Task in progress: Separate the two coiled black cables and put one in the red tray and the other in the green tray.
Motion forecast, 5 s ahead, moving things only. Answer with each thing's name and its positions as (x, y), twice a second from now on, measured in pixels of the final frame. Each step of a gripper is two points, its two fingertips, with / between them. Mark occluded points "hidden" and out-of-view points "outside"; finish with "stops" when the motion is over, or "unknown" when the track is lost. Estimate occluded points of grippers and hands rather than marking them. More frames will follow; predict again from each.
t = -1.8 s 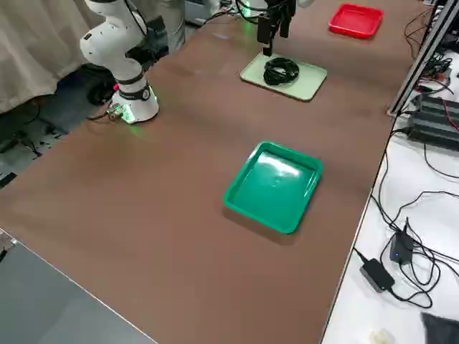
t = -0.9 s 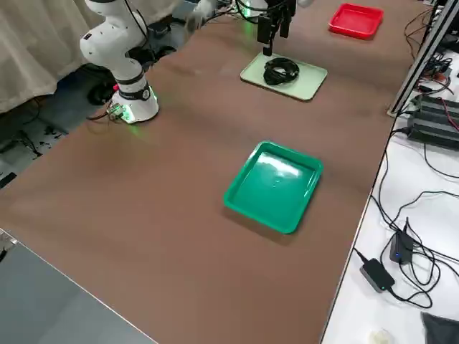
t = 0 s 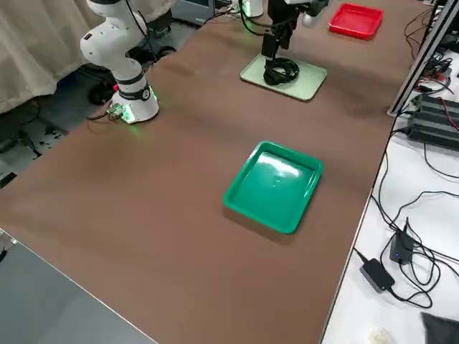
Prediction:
left gripper: (268, 65)/(284, 49) (266, 75)/(282, 58) (264, 85)/(280, 66) (264, 89)/(279, 71) (266, 86)/(281, 70) (267, 83)/(282, 68) (270, 80)/(282, 68) (275, 75)/(280, 68) (279, 63)/(283, 57) (282, 51)/(286, 47) (285, 41)/(289, 37)

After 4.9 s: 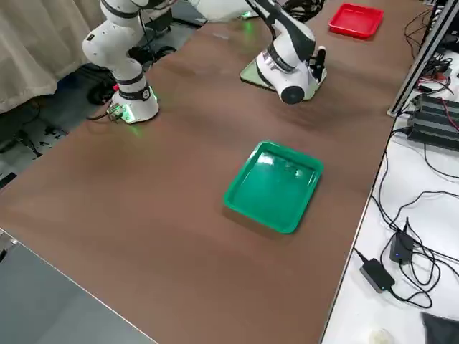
coiled black cable: hidden hidden hidden (300, 16) (302, 14) (304, 13) (307, 11) (324, 9) (342, 5) (355, 2) (363, 0)
left gripper: (285, 42)/(288, 38) (286, 38)/(289, 34) (287, 34)/(291, 30) (288, 31)/(291, 27) (288, 29)/(292, 25) (289, 27)/(292, 24) (285, 33)/(288, 30) (278, 49)/(281, 45) (270, 81)/(274, 77) (262, 122)/(266, 117) (258, 154)/(261, 149)
right gripper: (290, 10)/(305, 20) (292, 11)/(306, 21) (294, 12)/(307, 22) (296, 13)/(308, 21) (299, 12)/(308, 19) (303, 12)/(309, 17) (311, 6)/(316, 11) (333, 1)/(338, 5) outside outside outside

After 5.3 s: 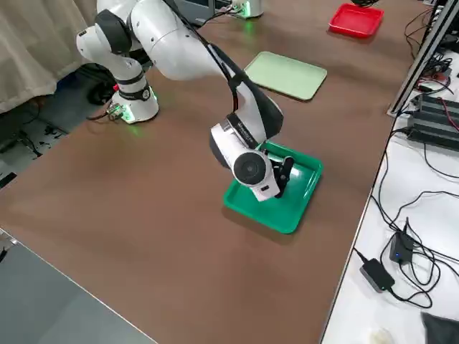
coiled black cable: (364, 0) (362, 3) (361, 7) (361, 12) (361, 17) stops
coiled black cable: (267, 164) (272, 173) (275, 177) stops
left gripper: (258, 165)/(262, 161) (259, 179)/(267, 168) (266, 170)/(278, 151) (278, 144)/(293, 120) (278, 99)/(296, 77) (272, 73)/(291, 52) (262, 59)/(281, 40) (255, 48)/(272, 31) stops

